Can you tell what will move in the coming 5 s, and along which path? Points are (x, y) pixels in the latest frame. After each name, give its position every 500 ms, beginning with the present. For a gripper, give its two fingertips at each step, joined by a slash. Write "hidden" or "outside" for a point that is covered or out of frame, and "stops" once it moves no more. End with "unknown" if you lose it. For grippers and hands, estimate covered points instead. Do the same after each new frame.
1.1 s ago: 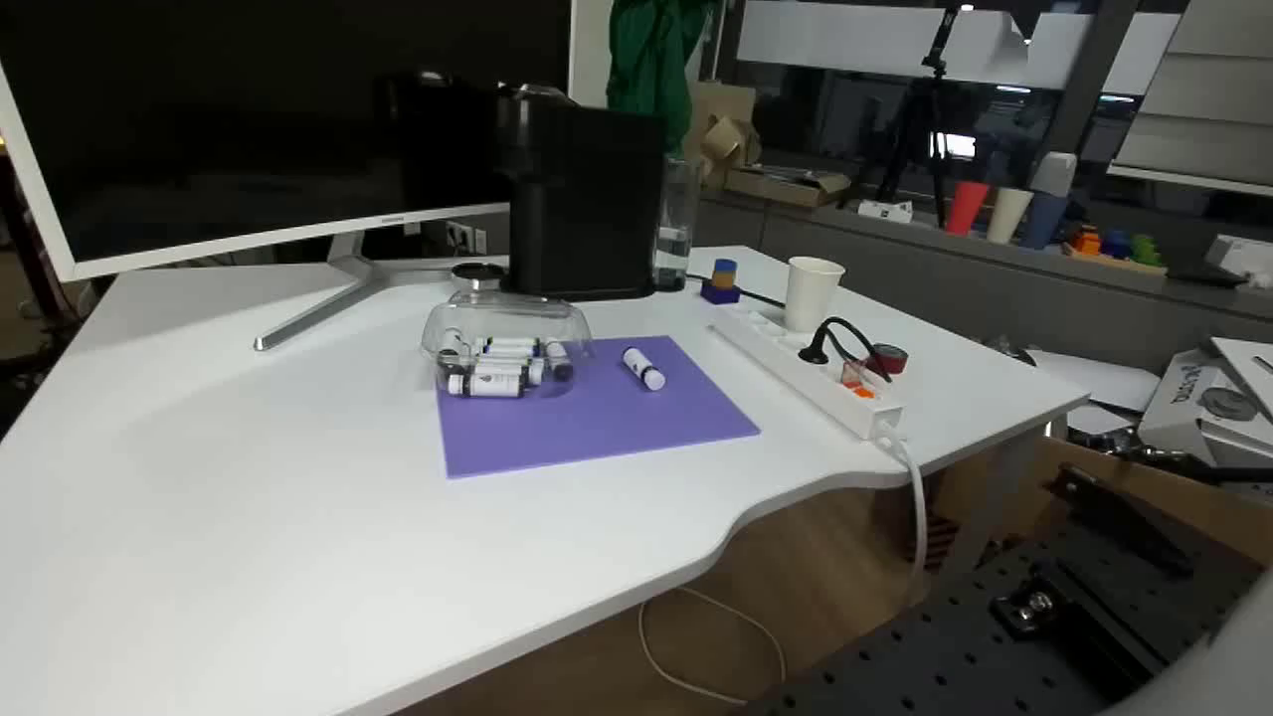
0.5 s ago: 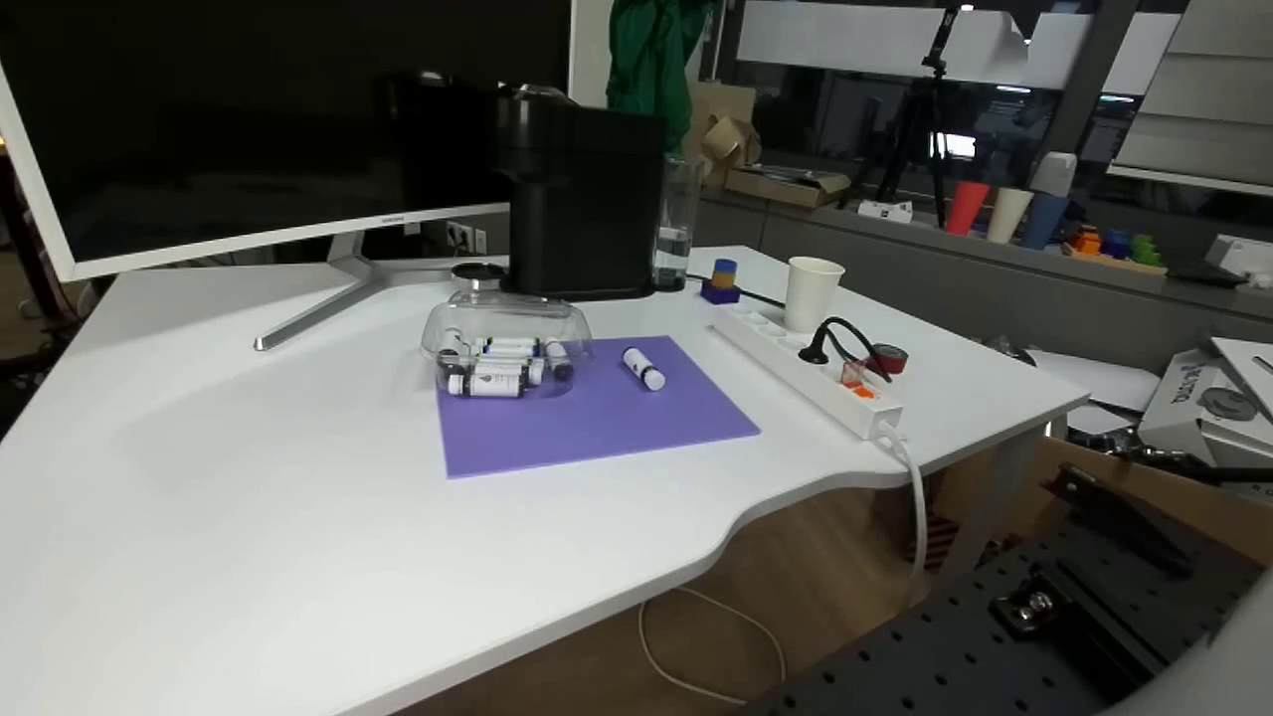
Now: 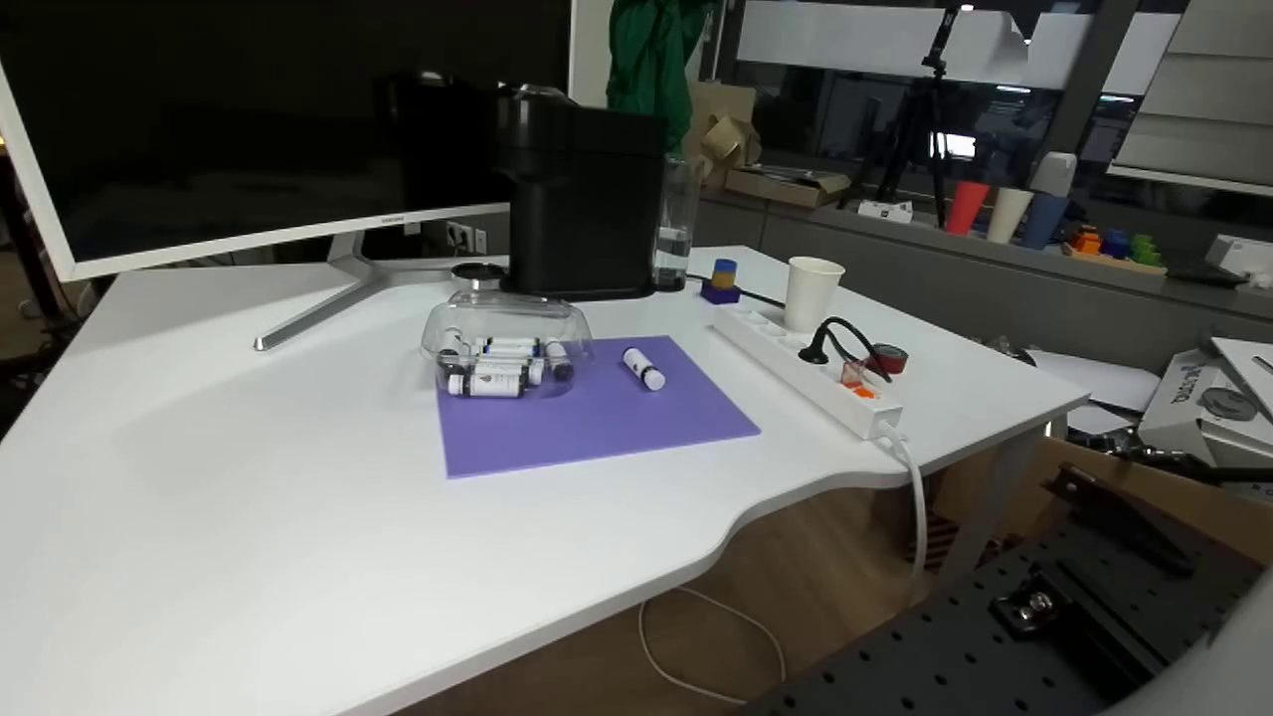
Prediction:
gripper: outside (848, 6)/outside (910, 114)/(832, 119) (903, 134)/(829, 140) (871, 223)/(840, 229) (869, 303)/(868, 304) (880, 325)/(879, 325) (873, 333)/(873, 333) (870, 359)/(869, 359) (874, 379)/(873, 379) (868, 390)/(867, 390)

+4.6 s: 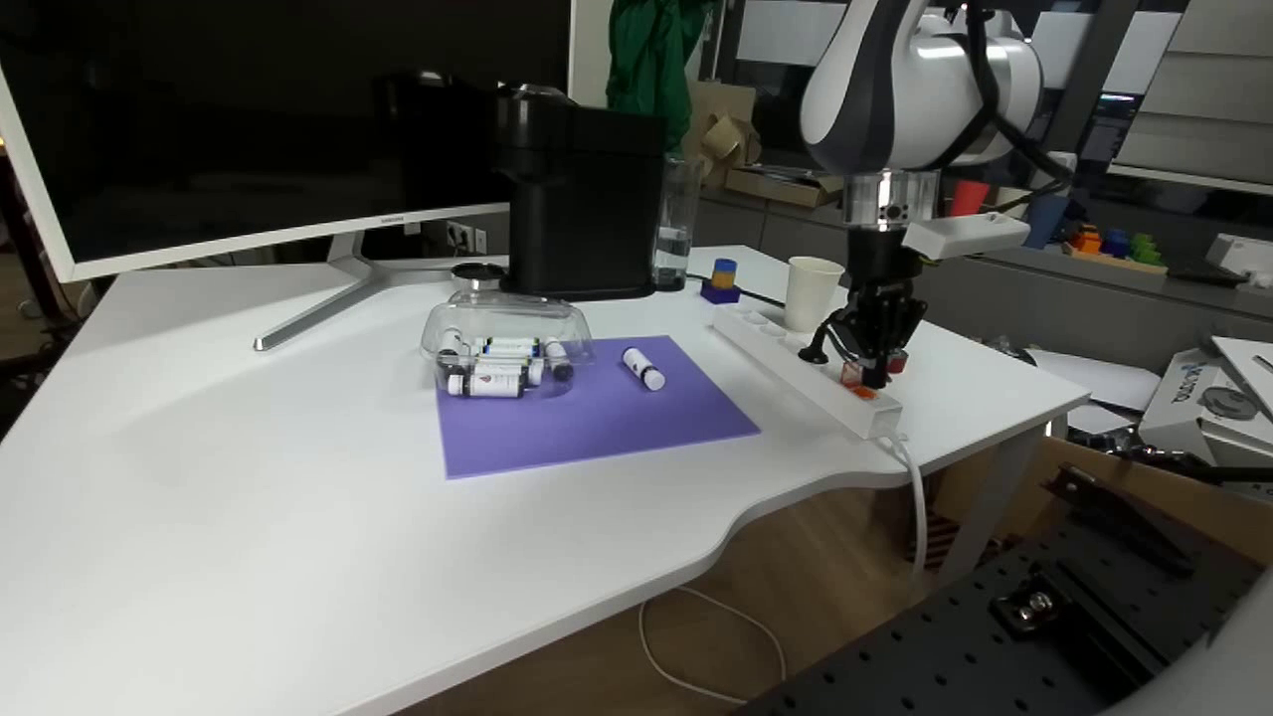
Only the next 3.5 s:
gripper: (873, 382)/(873, 383) (868, 390)/(867, 390) (866, 385)/(865, 386) (875, 389)/(874, 389) (890, 392)/(890, 392) (896, 388)/(896, 388) (955, 335)/(950, 335) (1008, 299)/(977, 299)

